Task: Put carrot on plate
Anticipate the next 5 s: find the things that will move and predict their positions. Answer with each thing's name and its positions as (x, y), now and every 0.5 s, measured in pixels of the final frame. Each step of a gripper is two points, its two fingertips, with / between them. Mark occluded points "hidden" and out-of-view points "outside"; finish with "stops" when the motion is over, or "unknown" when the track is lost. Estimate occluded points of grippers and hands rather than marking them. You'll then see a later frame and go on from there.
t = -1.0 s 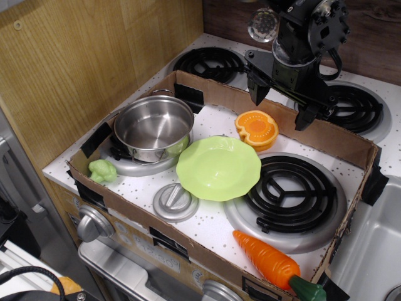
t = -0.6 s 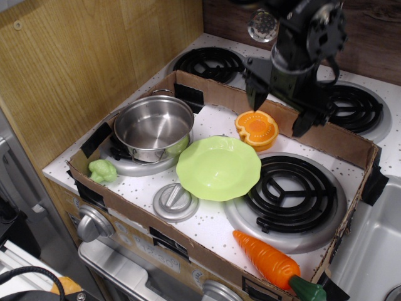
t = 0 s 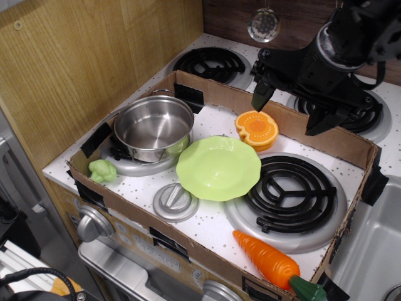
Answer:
orange toy carrot: (278, 267) (278, 267) (278, 267) (278, 267) (277, 268) (270, 248) (246, 194) (225, 163) (221, 170) (231, 171) (219, 174)
black robot gripper: (258, 111)/(309, 135) (250, 168)/(307, 173) (240, 219)/(294, 219) (255, 257)/(310, 252) (249, 274)/(301, 269) (243, 254)/(289, 245) (219, 196)/(263, 191) (203, 165)/(242, 165) (202, 171)/(237, 174) (205, 149)/(252, 155) (204, 127)/(257, 136)

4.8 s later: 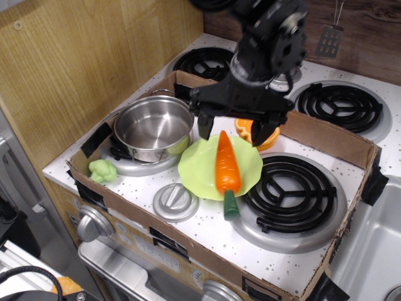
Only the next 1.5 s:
orange toy carrot: (227, 174) (207, 176) (195, 177) (195, 177)
black robot gripper: (204, 139)/(256, 145) (203, 110)/(259, 121) (203, 92)/(262, 106) (205, 93)/(262, 107)

